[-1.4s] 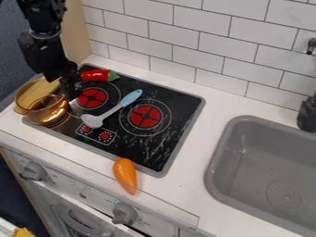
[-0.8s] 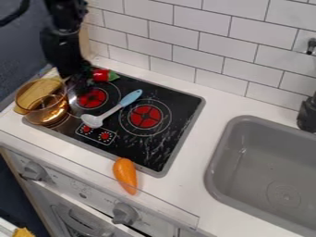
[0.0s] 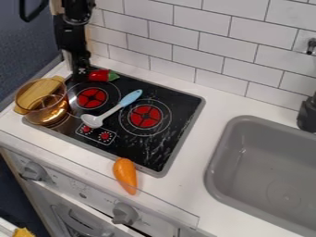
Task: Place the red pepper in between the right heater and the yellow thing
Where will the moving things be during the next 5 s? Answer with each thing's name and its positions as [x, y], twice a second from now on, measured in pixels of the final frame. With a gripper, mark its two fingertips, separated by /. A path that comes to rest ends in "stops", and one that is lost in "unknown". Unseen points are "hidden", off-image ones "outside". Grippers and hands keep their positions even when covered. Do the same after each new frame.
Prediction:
red pepper with green stem: [97, 76] [97, 76] [96, 79] [95, 82] [100, 73] [114, 97] [128, 121] [140, 140] stops
black robot gripper: [80, 82]/[81, 72] [92, 84]/[94, 73] [92, 86]/[94, 75] [91, 89]/[95, 77] [95, 79]/[103, 69] [107, 102]/[118, 92] [119, 125]/[133, 114] [128, 142]/[147, 131] [120, 136]/[146, 122] [110, 117]/[130, 101] [100, 91]/[113, 76]

